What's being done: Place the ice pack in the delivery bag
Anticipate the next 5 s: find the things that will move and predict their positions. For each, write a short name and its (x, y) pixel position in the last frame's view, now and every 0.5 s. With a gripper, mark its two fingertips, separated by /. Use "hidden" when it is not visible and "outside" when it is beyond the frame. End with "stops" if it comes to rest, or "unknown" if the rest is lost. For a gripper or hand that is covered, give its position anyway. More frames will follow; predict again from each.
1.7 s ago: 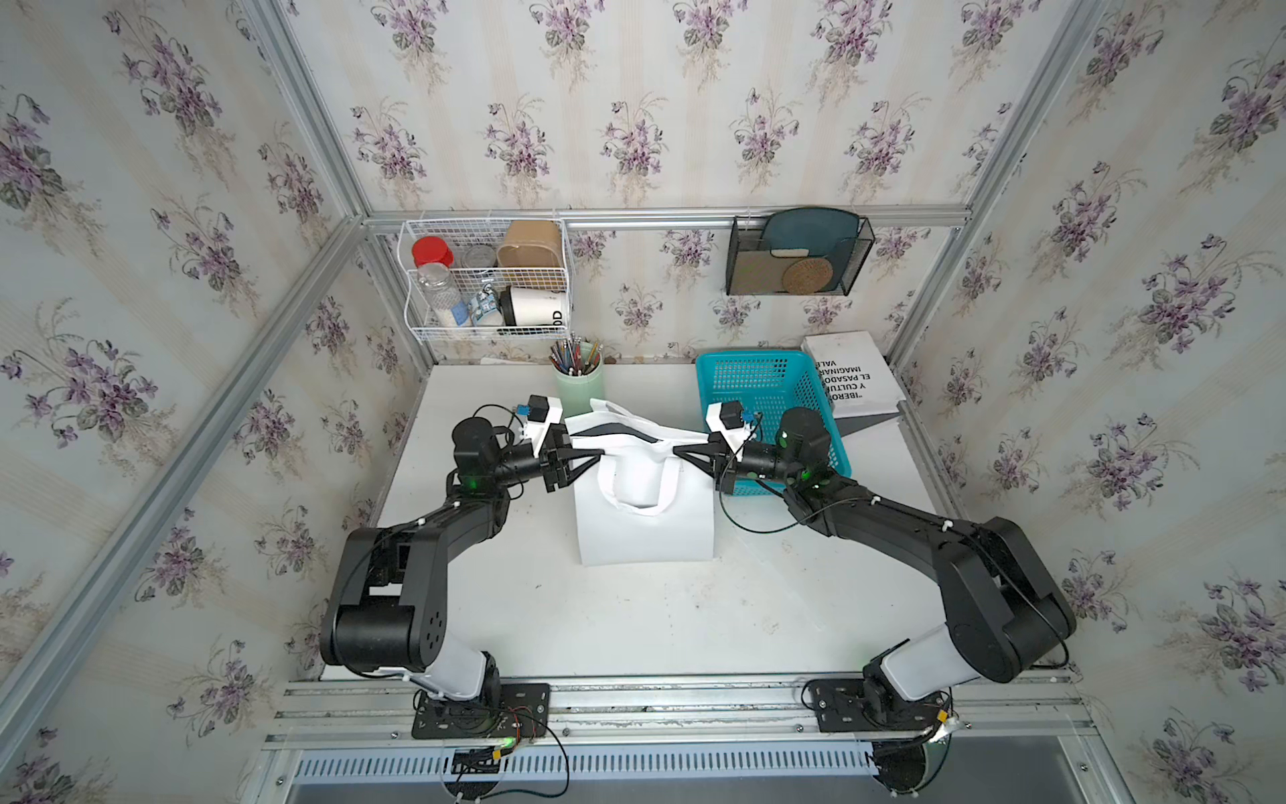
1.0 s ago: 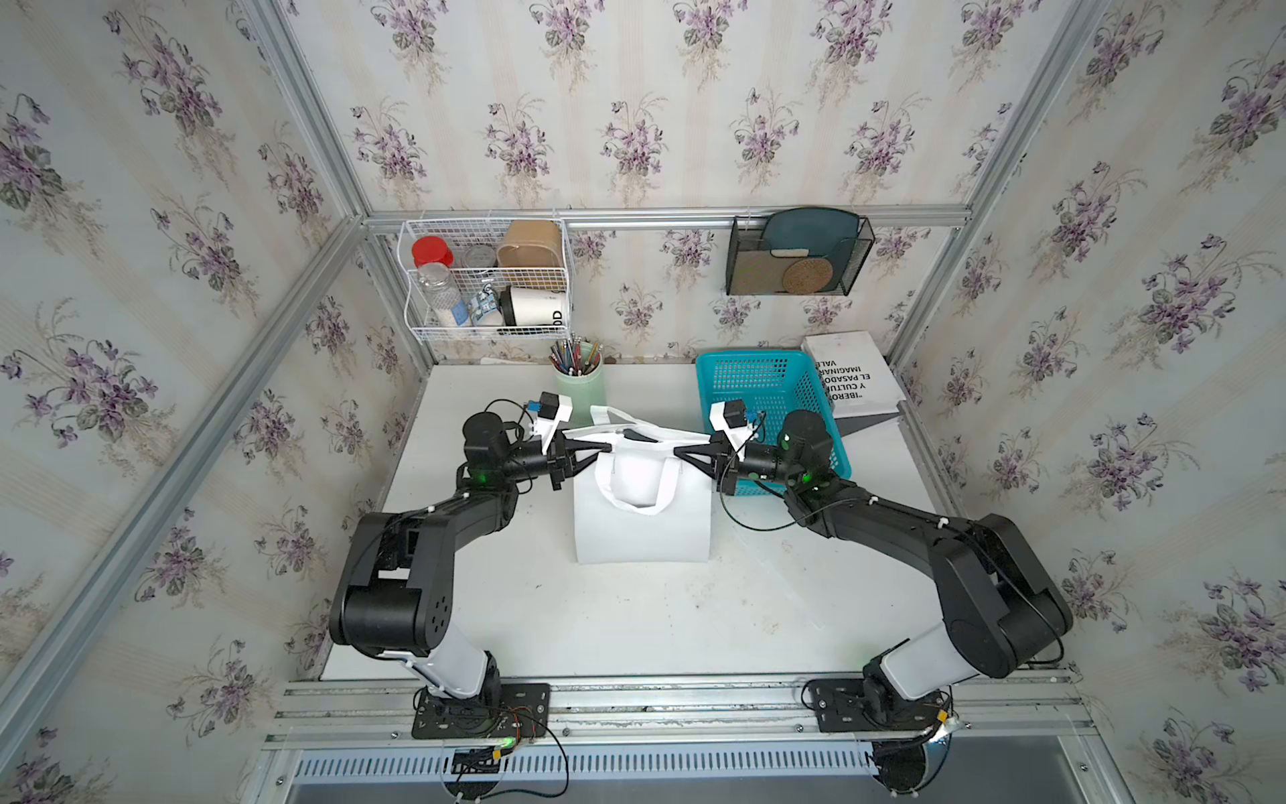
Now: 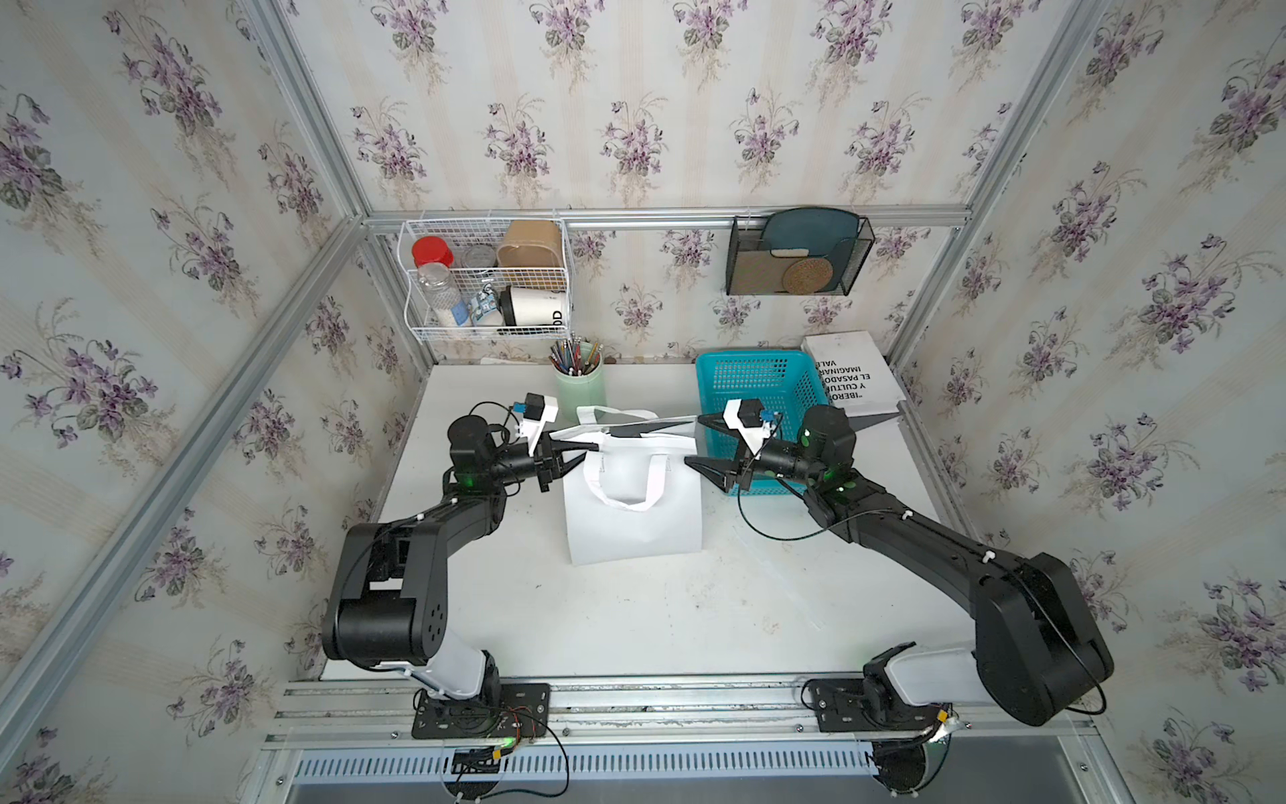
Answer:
robot's left gripper: (598, 447)/(598, 448) (599, 447)/(599, 448) (597, 449)/(597, 450) (593, 449)/(593, 450) (562, 437)/(567, 451) (549, 393)/(559, 419) (624, 448)/(624, 477) (637, 414)/(639, 440) (637, 407)/(643, 427) (630, 424)/(636, 447) (634, 431)/(638, 455)
robot's right gripper: (686, 458)/(700, 420) (668, 442)/(678, 406) (674, 446)/(674, 444) (669, 454)/(669, 451) (676, 444)/(677, 442) (677, 444)/(678, 442) (679, 447)/(679, 445) (677, 450)/(678, 448) stops

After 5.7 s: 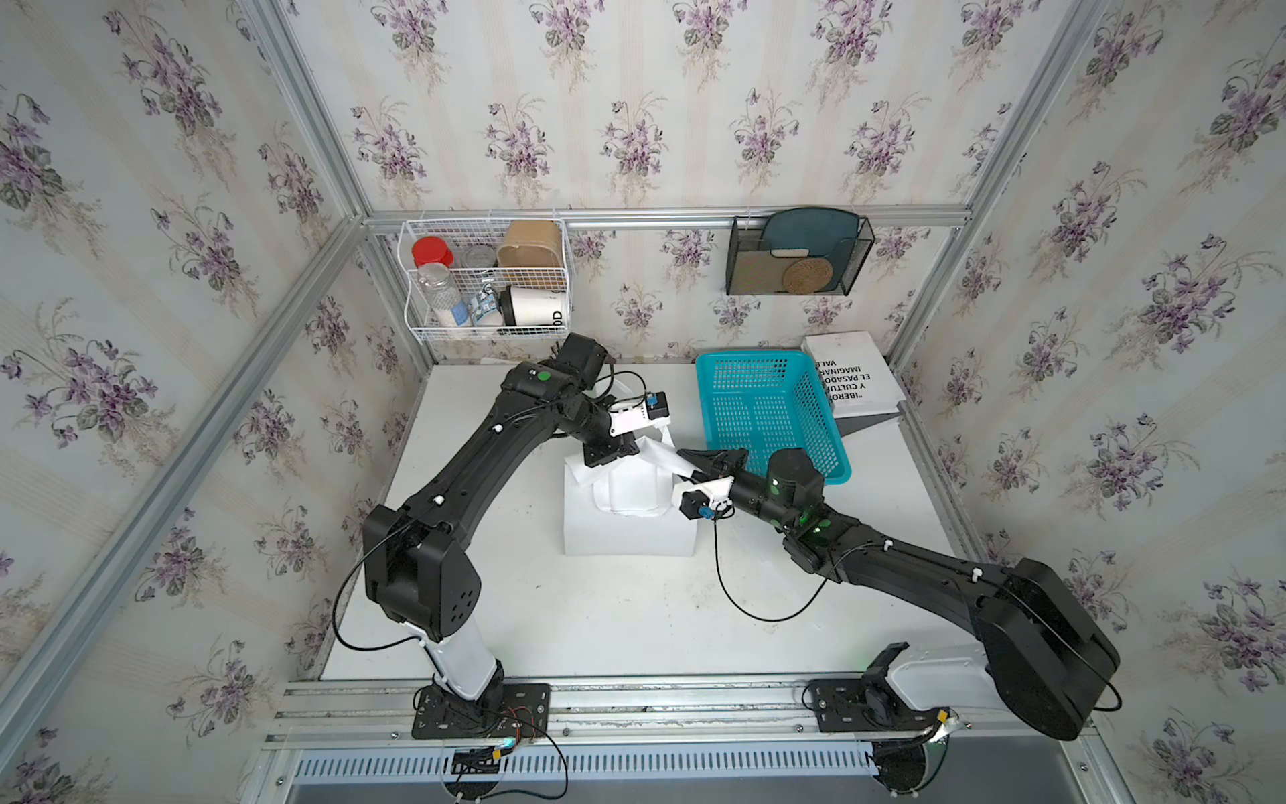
robot's left gripper: (635, 450)/(635, 451) (630, 454)/(630, 456) (631, 461)/(631, 462) (631, 464)/(631, 465) (625, 454)/(626, 475) (603, 459)/(605, 474) (600, 450)/(604, 472) (628, 443)/(629, 449) (618, 442)/(619, 445) (601, 451)/(601, 453) (600, 446)/(603, 460)
robot's right gripper: (676, 468)/(680, 452) (709, 443)/(735, 389) (671, 462)/(685, 426) (653, 467)/(664, 447) (665, 463)/(666, 461) (668, 464)/(669, 461) stops

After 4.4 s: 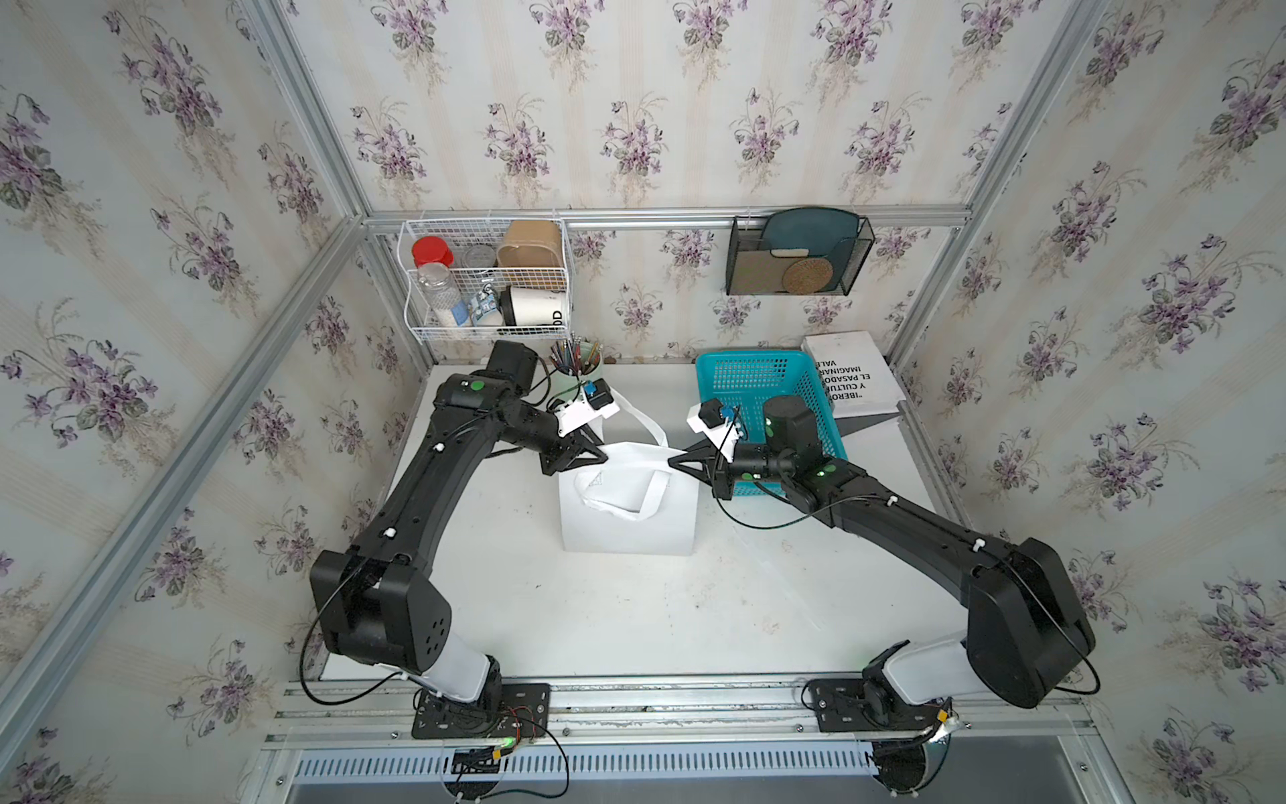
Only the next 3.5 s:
robot's left gripper: (601, 447)/(604, 458) (602, 450)/(603, 456) (598, 445)/(602, 458) (559, 422)/(586, 453) (491, 433)/(531, 435) (470, 492)/(508, 487) (488, 464)/(526, 464) unknown
robot's right gripper: (670, 461)/(671, 460) (677, 460)/(677, 458) (678, 463)/(683, 449) (731, 420)/(770, 385) (843, 427)/(893, 445) (833, 456)/(883, 469) (835, 477)/(885, 489) unknown

